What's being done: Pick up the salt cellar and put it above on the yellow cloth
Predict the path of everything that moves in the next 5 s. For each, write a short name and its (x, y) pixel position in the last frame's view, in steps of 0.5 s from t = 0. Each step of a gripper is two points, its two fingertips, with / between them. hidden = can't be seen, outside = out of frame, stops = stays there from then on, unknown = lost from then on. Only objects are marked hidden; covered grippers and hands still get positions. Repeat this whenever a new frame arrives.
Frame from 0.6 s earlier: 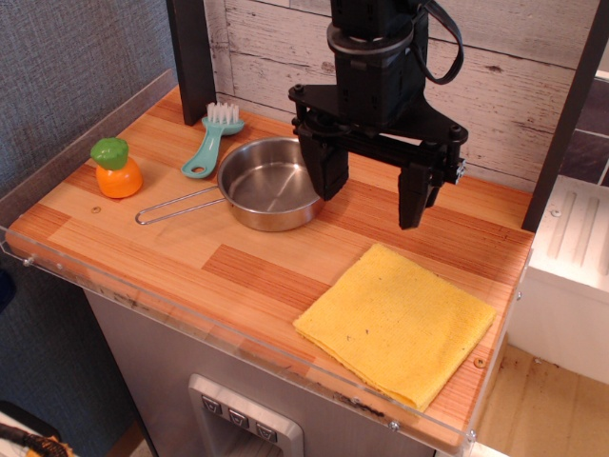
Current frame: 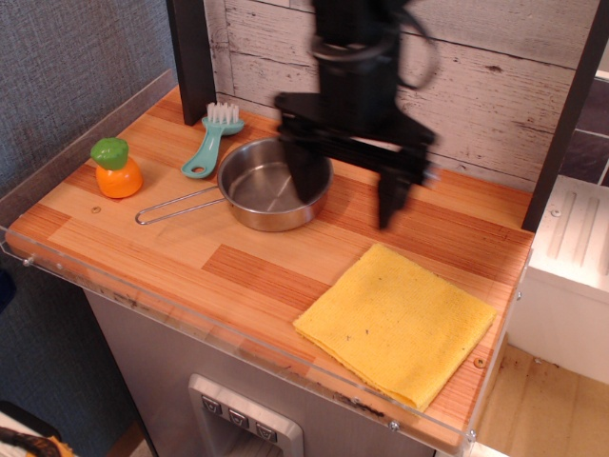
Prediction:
orange salt cellar with green top: (117, 169) (117, 169) (117, 169) (117, 169) (118, 169) (133, 141) (149, 113) (243, 170) (389, 285) (466, 352) (508, 322)
black robot gripper: (307, 201)/(384, 228) (206, 174)/(277, 192) (105, 148)/(170, 156) (82, 156)/(145, 163) (83, 168)/(143, 172) (100, 141)/(159, 147) (118, 114)/(175, 122) (211, 169)/(268, 183) (355, 279)/(413, 302) (438, 343)/(498, 379) (474, 314)/(540, 350)

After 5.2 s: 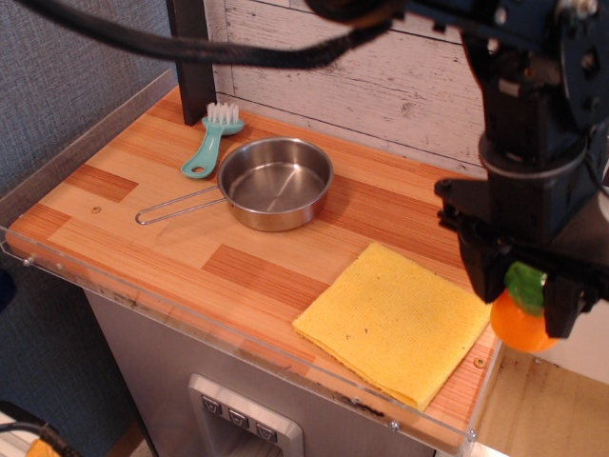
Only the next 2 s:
orange salt cellar with green top: (524, 309) (476, 304) (428, 298) (414, 304) (422, 316)
black robot gripper: (488, 302)/(558, 338) (443, 298)/(508, 330) (399, 294)/(458, 321) (364, 273)/(432, 301) (337, 240)/(423, 272)

